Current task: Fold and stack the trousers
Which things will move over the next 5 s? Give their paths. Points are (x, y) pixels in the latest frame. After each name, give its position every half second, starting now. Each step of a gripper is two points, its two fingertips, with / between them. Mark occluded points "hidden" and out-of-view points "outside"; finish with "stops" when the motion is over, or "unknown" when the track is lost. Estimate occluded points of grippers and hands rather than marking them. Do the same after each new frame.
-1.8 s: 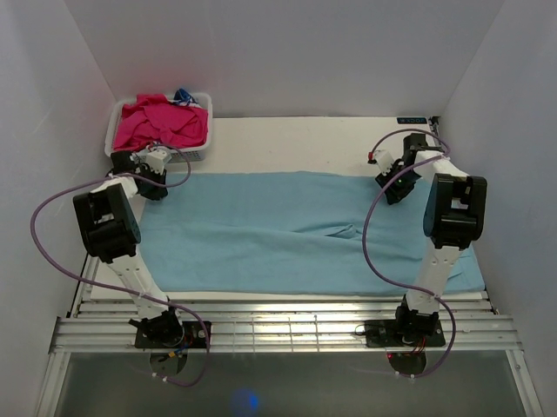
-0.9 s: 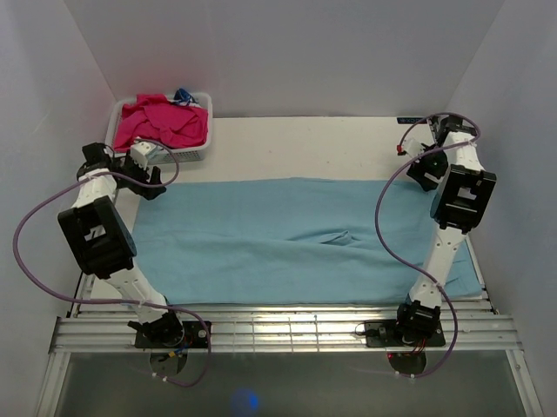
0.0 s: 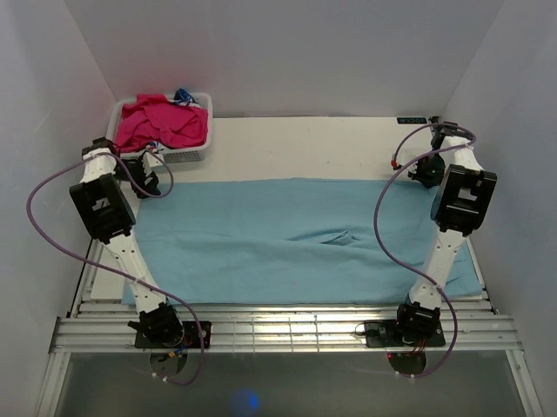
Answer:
light blue trousers: (297, 244) (297, 244) (295, 245) (294, 246) (294, 246) (294, 246) (295, 244) (297, 232) (298, 217) (299, 218) (298, 231)
robot's left gripper: (156, 176)/(161, 193) (160, 187)/(160, 194) (157, 192)/(157, 192) (155, 188)/(157, 205) (150, 175)/(151, 193) (151, 190)/(152, 193) (152, 190)/(152, 190) (150, 162)/(150, 162) (149, 160)/(149, 160) (137, 150)/(137, 150) (120, 163)/(120, 163)
robot's right gripper: (427, 188)/(428, 187) (427, 190)/(427, 189) (426, 187)/(426, 187) (426, 190)/(426, 189) (427, 189)/(427, 188) (428, 186)/(428, 186) (433, 181)/(433, 181) (436, 163)/(436, 162) (439, 145)/(440, 145) (445, 155)/(446, 155) (461, 160)/(462, 159)

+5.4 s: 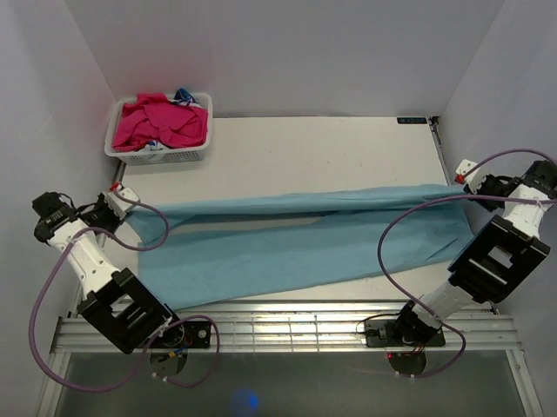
light blue trousers: (298, 241) (293, 231) (288, 218) (284, 208) (284, 208) (282, 215) (285, 223) stops
robot's left gripper: (130, 210)/(130, 210) (155, 271)/(155, 271) (154, 260)/(154, 260) (136, 194)/(136, 194) (124, 147)/(124, 147) (120, 216)/(120, 216) (102, 218)/(121, 236) (124, 221)/(136, 244) (147, 233)/(152, 253) (151, 233)/(155, 253) (143, 236)/(146, 254)
robot's right gripper: (472, 192)/(473, 192) (464, 232)/(464, 231) (452, 229)/(452, 229) (435, 217)/(435, 217) (445, 174)/(445, 174) (434, 233)/(434, 233) (442, 239)/(446, 230) (408, 224)/(410, 200) (345, 228)/(344, 213) (335, 238)/(333, 223) (339, 243)/(337, 232)

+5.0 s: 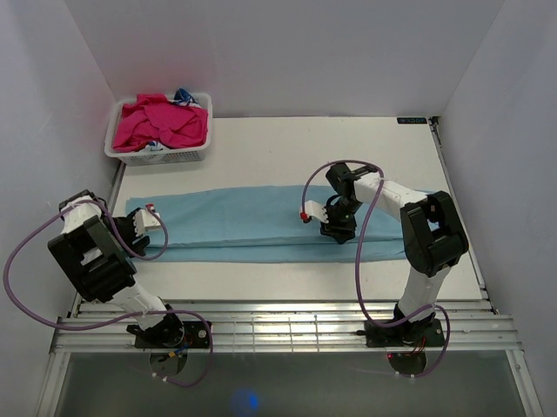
robot's left gripper: (143, 236)/(146, 254) (132, 234)/(134, 244) (124, 214)/(124, 214) (122, 215)/(122, 215) (123, 229)/(123, 230) (169, 172)/(177, 200) (271, 226)/(274, 246) (274, 222)/(281, 240) (269, 229)/(277, 244) (267, 232)/(272, 247) (279, 241)/(279, 256)
robot's right gripper: (339, 243)/(337, 232) (339, 237)/(339, 237) (336, 225)/(336, 225) (336, 233)/(336, 233) (331, 254)/(331, 251) (382, 229)/(386, 214) (428, 254)/(432, 239) (434, 252)/(435, 248) (447, 222)/(448, 220) (434, 273)/(434, 271) (444, 246)/(444, 245)

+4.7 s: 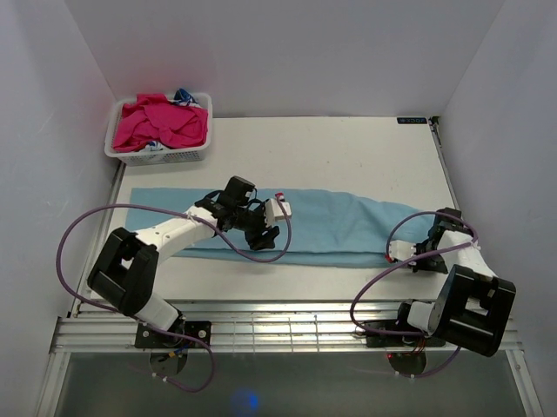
light blue trousers: (284, 228) (285, 227) (286, 228) (284, 234) (284, 234) (284, 234) (284, 234) (284, 234) (282, 237) (280, 242) (277, 245)
robot's left gripper: (272, 231)/(275, 247) (278, 246)/(278, 256) (276, 245)/(276, 245) (270, 265)/(270, 265) (268, 253)/(266, 273) (283, 183)/(295, 203) (302, 178)/(314, 190) (311, 187)/(321, 194) (310, 207)/(311, 208) (308, 227)/(308, 228) (300, 233)/(300, 234)
robot's right gripper: (436, 269)/(436, 268) (444, 246)/(444, 245) (453, 228)/(454, 227) (446, 258)/(446, 257) (457, 245)/(461, 222) (424, 203)/(435, 193) (437, 206)/(457, 206) (431, 218)/(440, 222) (432, 223)/(452, 225) (398, 181)/(414, 174) (330, 193)/(338, 188)

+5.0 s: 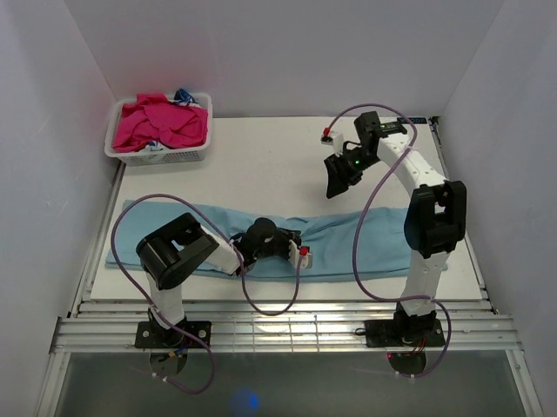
robot's left gripper: (300, 234)/(300, 234) (299, 232)/(299, 233) (299, 232)/(299, 233) (298, 232)/(298, 233) (298, 231)/(298, 232) (298, 230)/(298, 230) (298, 230)/(298, 230) (298, 230)/(298, 230) (295, 226)/(293, 234) (301, 234)/(300, 240) (294, 269)/(293, 272)
robot's right gripper: (328, 196)/(335, 191) (310, 214)/(323, 202) (311, 223)/(315, 219) (314, 205)/(315, 203) (309, 196)/(319, 179) (310, 213)/(317, 202) (309, 203)/(315, 193) (312, 216)/(316, 208) (315, 210)/(315, 210) (319, 194)/(320, 194) (319, 179)/(325, 172)

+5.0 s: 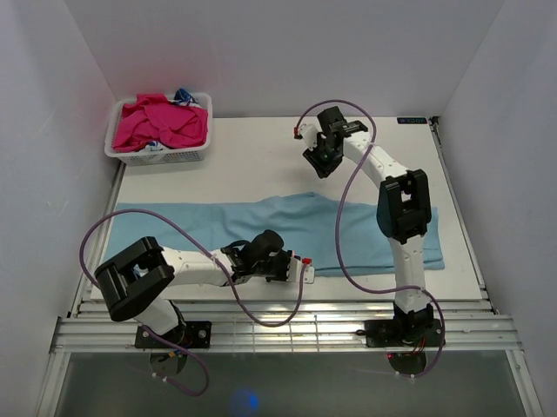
robot's left gripper: (294, 268)/(294, 272) (299, 270)/(299, 279) (229, 207)/(241, 211) (197, 236)/(210, 237) (197, 229)/(209, 234) (195, 237)/(207, 241) stops
robot's right gripper: (320, 177)/(325, 171) (314, 209)/(315, 208) (324, 208)/(338, 194) (391, 251)/(404, 236) (388, 239)/(395, 221) (377, 256)/(381, 239) (379, 257)/(381, 247) (385, 246)/(385, 246) (399, 255)/(405, 239) (441, 254)/(446, 245) (444, 257)/(447, 248)

